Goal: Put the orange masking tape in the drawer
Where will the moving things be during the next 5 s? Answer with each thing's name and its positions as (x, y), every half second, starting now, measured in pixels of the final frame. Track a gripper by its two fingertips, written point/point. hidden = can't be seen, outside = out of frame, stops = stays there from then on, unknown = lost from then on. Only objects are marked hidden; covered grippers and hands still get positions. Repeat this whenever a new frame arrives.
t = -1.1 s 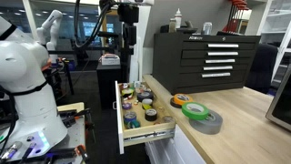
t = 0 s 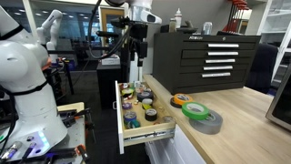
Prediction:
orange masking tape roll: (183, 99) (183, 99) (183, 99) (183, 99) (183, 99) (183, 99) (183, 99) (183, 98) (185, 93) (187, 88) (181, 84)
gripper: (140, 67)/(133, 61) (163, 82)/(150, 77) (177, 85)/(162, 83) (178, 84)/(163, 82) (177, 88)/(162, 85) (180, 92)/(166, 91) (185, 97)/(170, 96) (183, 99)/(174, 98) (182, 99)/(179, 99) (184, 93)/(181, 93) (176, 84)/(173, 84)

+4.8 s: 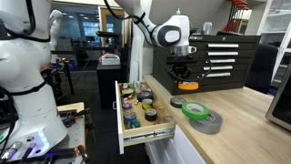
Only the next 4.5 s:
orange masking tape roll: (188, 85) (172, 84) (159, 88) (154, 96) (151, 104) (150, 112) (153, 118) (152, 120) (150, 123) (149, 124)
gripper: (182, 86)/(179, 86) (165, 84)/(162, 84) (154, 88)/(151, 88) (149, 96)/(146, 95) (145, 104)/(142, 103) (144, 111)/(141, 110) (149, 116)/(146, 115) (150, 120)/(141, 117) (154, 114)/(141, 109) (157, 103)/(144, 99)

